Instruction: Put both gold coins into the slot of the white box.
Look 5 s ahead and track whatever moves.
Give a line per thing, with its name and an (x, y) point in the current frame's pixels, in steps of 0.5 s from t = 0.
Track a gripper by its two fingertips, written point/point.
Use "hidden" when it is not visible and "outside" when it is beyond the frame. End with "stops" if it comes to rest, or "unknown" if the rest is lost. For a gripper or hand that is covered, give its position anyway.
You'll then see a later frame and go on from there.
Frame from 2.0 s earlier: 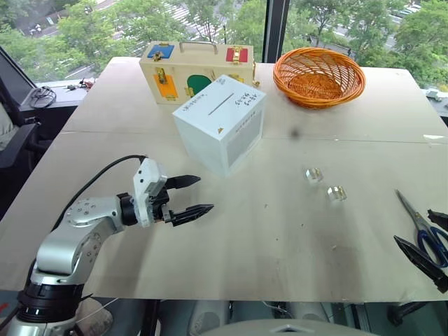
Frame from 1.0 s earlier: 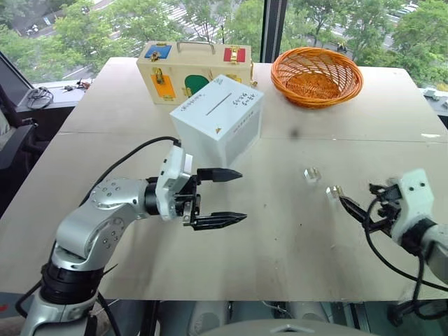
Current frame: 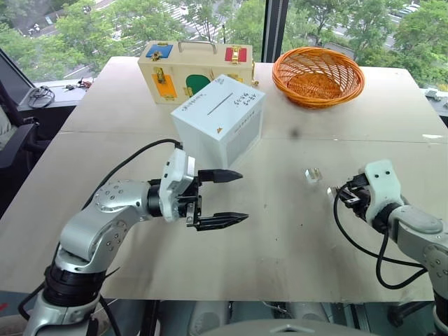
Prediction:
gold coin: (337, 191) hidden (323, 164) (300, 162) (288, 158) (288, 158) (264, 126) (222, 70) (218, 97) (220, 99) hidden
left gripper: (244, 176)/(249, 216) (242, 178)/(247, 218) (254, 156)/(261, 189) (276, 150)/(279, 165) (285, 150)/(286, 162) (284, 155)/(286, 162) (260, 124)/(262, 129) (219, 69)/(221, 73) (217, 93)/(219, 97) (219, 97)/(221, 100) (230, 128)/(235, 146)
right gripper: (335, 190)/(343, 188) (337, 190)/(340, 188) (327, 173)/(330, 170) (301, 165)/(304, 160) (287, 163)/(292, 158) (287, 163)/(292, 158) (297, 165)/(309, 145) (312, 167)/(337, 123) (326, 155)/(355, 109) (326, 161)/(356, 117) (316, 172)/(345, 150)

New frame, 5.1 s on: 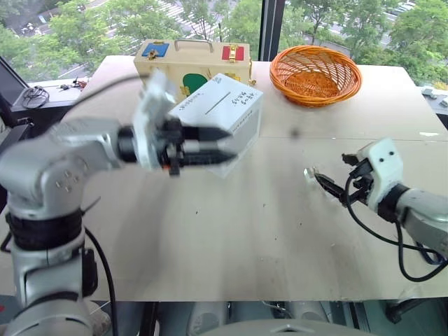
gold coin: (314, 172) (314, 172) hidden (322, 162) (307, 144) (295, 133) (281, 121) (251, 99) (216, 97) stops
left gripper: (232, 134)/(237, 155) (238, 160)/(244, 183) (238, 164)/(245, 187) (243, 158)/(250, 179) (266, 144)/(270, 157) (285, 134)/(287, 141) (278, 122)/(280, 127) (248, 102)/(250, 105) (214, 98)/(216, 101) (221, 99)/(223, 102) (220, 99)/(222, 102)
right gripper: (314, 174)/(342, 156) (313, 173)/(324, 167) (313, 173)/(317, 170) (318, 167)/(321, 165) (308, 147)/(311, 143) (296, 135)/(300, 129) (297, 142)/(306, 128) (308, 158)/(329, 125) (325, 168)/(353, 119) (323, 172)/(353, 124) (322, 175)/(352, 128)

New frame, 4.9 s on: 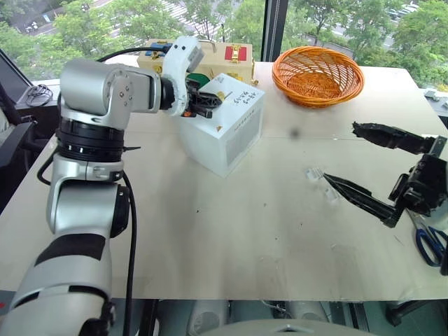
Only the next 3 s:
left gripper: (220, 99)/(222, 102) (219, 99)/(221, 102) (216, 99)/(218, 102) (218, 101)/(221, 104) (218, 101)/(220, 104) (214, 99)/(225, 106) (209, 97)/(232, 108)

